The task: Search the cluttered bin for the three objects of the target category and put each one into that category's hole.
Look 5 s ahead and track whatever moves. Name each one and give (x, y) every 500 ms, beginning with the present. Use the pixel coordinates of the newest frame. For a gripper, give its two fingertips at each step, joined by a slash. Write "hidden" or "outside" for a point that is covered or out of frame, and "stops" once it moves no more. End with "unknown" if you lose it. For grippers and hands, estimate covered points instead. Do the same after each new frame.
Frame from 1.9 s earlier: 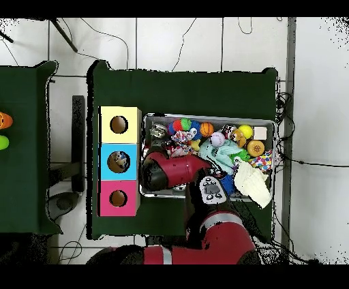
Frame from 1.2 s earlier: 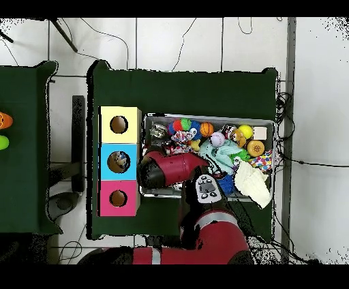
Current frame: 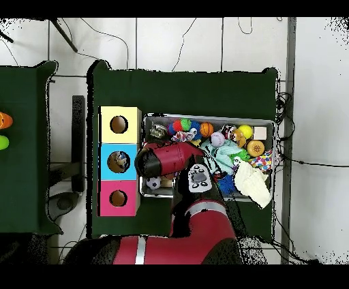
gripper: (156, 142)/(166, 142) (156, 142)/(166, 142) (157, 140)/(164, 140) (161, 138)/(161, 138) (161, 138)/(161, 138) (164, 140)/(164, 140) (166, 144)/(166, 144) (163, 146)/(163, 146) (157, 150)/(167, 151) (161, 156)/(171, 158) (161, 159)/(171, 160)

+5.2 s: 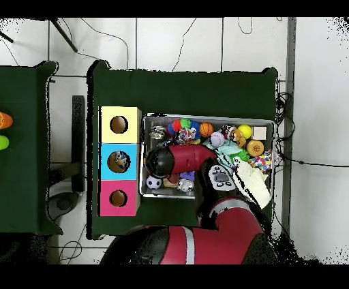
gripper: (160, 158)/(170, 159) (160, 158)/(170, 159) (160, 158)/(170, 159) (165, 156)/(165, 156) (165, 156)/(165, 156) (165, 156)/(165, 156) (165, 156)/(165, 156) (165, 158)/(165, 158) (166, 161)/(166, 161) (166, 158)/(166, 158) (164, 155)/(164, 155)

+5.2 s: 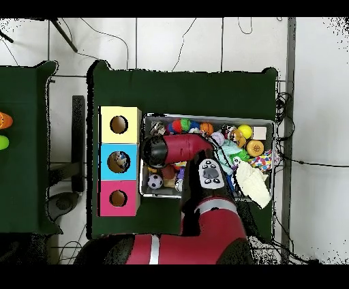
gripper: (166, 150)/(166, 150) (167, 145)/(167, 145) (167, 145)/(167, 145) (167, 145)/(167, 145) (168, 143)/(168, 143) (168, 143)/(168, 143) (168, 143)/(168, 143) (169, 142)/(169, 142) (175, 138)/(176, 138) stops

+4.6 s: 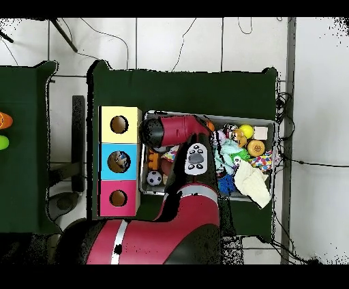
small orange basketball: (208, 128) (208, 128) (208, 128) (208, 128) (208, 128) (208, 128) (208, 128) (208, 128) (209, 127) (216, 126) (216, 126)
gripper: (176, 137)/(176, 137) (176, 138)/(176, 138) (176, 138)/(176, 138) (176, 138)/(176, 138) (175, 139)/(176, 139) (176, 139)/(176, 139) (177, 140)/(177, 140) (179, 141)/(181, 141) (182, 141)/(186, 142) (188, 136)/(193, 137) (187, 137)/(193, 138)

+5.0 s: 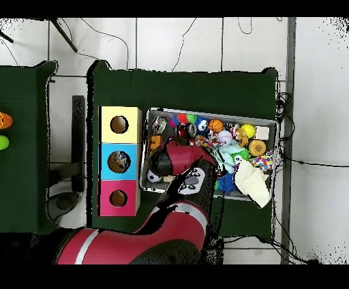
small soccer ball: (154, 176) (154, 176) (154, 176) (154, 176) (154, 176) (154, 176) (154, 176) (154, 174) (154, 169) (154, 167) hidden
orange toy brick: (155, 151) (155, 151) (155, 151) (155, 151) (155, 151) (155, 151) (155, 151) (154, 150) (156, 146) stops
gripper: (187, 137)/(193, 138) (187, 137)/(194, 139) (186, 139)/(195, 142) (184, 139)/(193, 142) (184, 140)/(193, 144) (189, 141)/(198, 145) (189, 136)/(198, 141) (195, 122)/(204, 126) (199, 117)/(208, 120) (199, 117)/(207, 121) (197, 117)/(205, 123)

